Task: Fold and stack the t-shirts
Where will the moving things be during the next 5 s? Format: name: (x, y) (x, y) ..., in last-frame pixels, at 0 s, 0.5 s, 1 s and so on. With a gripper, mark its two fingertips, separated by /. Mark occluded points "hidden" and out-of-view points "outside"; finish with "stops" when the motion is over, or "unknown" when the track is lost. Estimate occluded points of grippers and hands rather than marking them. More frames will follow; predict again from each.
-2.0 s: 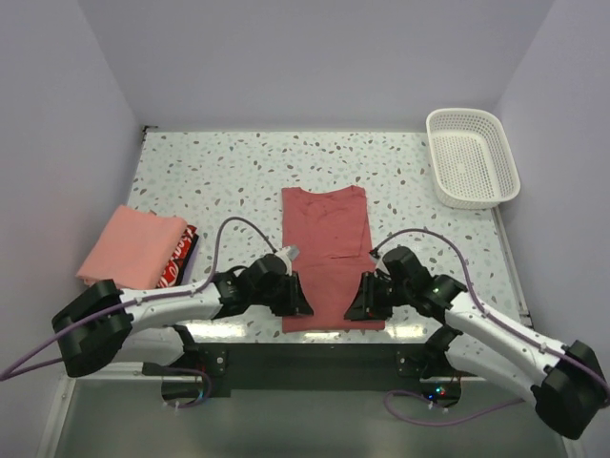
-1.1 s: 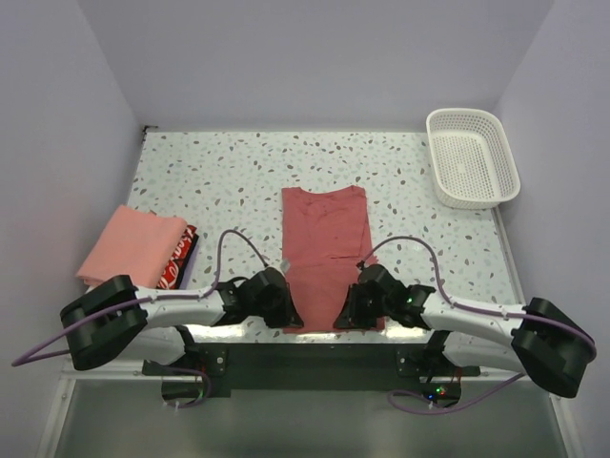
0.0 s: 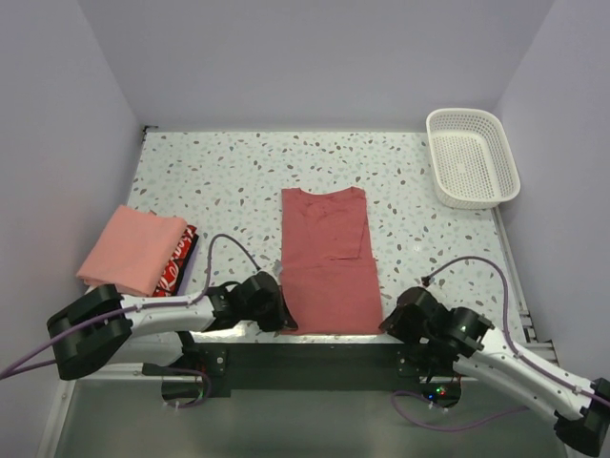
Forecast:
red t-shirt: (329, 260) (329, 260) (329, 260) (329, 260) (329, 259) (328, 256) (327, 246) (327, 232) (327, 219) (322, 211) (322, 210)
robot's left gripper: (296, 326)/(296, 326) (286, 323)/(294, 322) (276, 329)/(286, 328) (281, 330)/(288, 329) (283, 331)/(285, 331) (288, 324)/(289, 323) (299, 274)/(300, 274) (302, 215)/(303, 215) (286, 192)/(286, 192) (262, 189)/(273, 175) (303, 187)/(304, 187)
robot's right gripper: (381, 327)/(388, 332) (375, 322)/(389, 327) (367, 327)/(381, 332) (369, 329)/(382, 333) (374, 331)/(379, 332) (375, 318)/(376, 318) (371, 273)/(372, 273) (360, 209)/(361, 210) (354, 175)/(354, 175) (341, 156)/(357, 165) (332, 183)/(348, 187)

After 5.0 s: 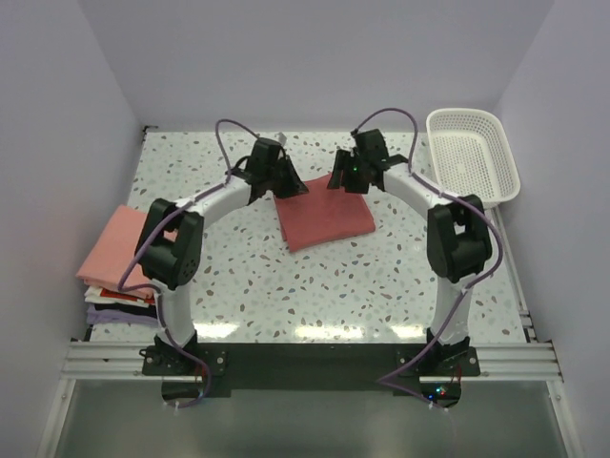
red t-shirt: (322, 210) (327, 223) (326, 274) (322, 284) (322, 284) (322, 284) (322, 282) (323, 274) (319, 263) (317, 254) (317, 254)
robot's left gripper: (306, 190)/(306, 190) (312, 224)/(312, 224) (307, 283)/(307, 283) (289, 271)/(294, 270) (262, 265)/(270, 264) (262, 265)/(270, 263) (268, 260)/(275, 259) (269, 256)/(269, 256) (261, 240)/(261, 240) (250, 221)/(265, 215) (290, 276)/(293, 276)
robot's right gripper: (330, 186)/(346, 189) (335, 220)/(350, 223) (339, 281)/(354, 283) (349, 250)/(367, 253) (349, 244)/(364, 246) (346, 241)/(356, 242) (348, 240)/(351, 240) (353, 237)/(353, 237) (357, 221)/(357, 221) (352, 197)/(370, 201) (339, 240)/(354, 242)

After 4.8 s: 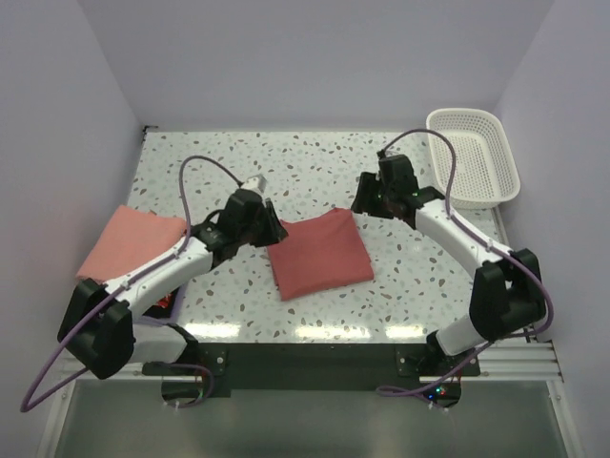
red t-shirt: (317, 254) (317, 254) (317, 255) (316, 256) (316, 256) (318, 258) (305, 251) (256, 221) (207, 203) (158, 198) (151, 192)
robot's left gripper: (279, 234)/(285, 233) (298, 289)/(301, 289) (294, 289)/(302, 288) (263, 267)/(283, 259) (265, 262)/(282, 254) (285, 258)/(294, 253) (271, 253)/(271, 253) (229, 210)/(230, 210) (174, 190)/(174, 189) (137, 175)/(137, 174) (127, 167)/(127, 166)
robot's right gripper: (352, 208)/(369, 211) (335, 266)/(349, 267) (325, 272)/(338, 271) (322, 280)/(335, 279) (323, 279)/(336, 278) (324, 277)/(336, 276) (329, 271)/(341, 270) (335, 270)/(348, 269) stops

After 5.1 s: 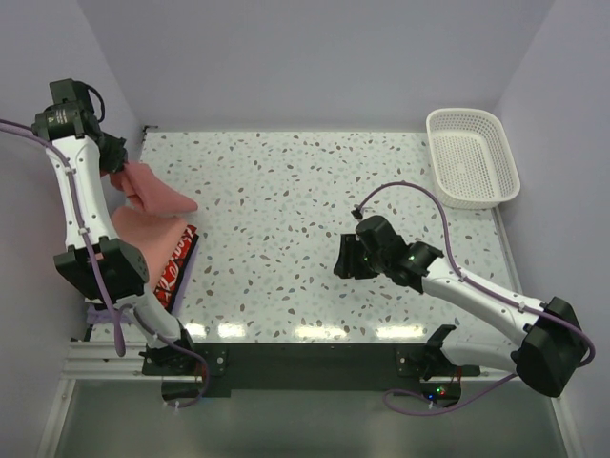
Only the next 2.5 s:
red t-shirt: (151, 191) (144, 207) (136, 240) (133, 249) stops
robot's left gripper: (124, 166)/(124, 166) (114, 185)/(115, 184) (101, 275)/(117, 239) (122, 257)/(144, 224) (235, 260)/(269, 249) (272, 281)/(306, 279)
robot's right gripper: (335, 270)/(348, 270) (335, 269)/(349, 269) (339, 277)/(352, 276) (341, 278)/(359, 276) (345, 275)/(365, 272) (354, 269)/(376, 267)

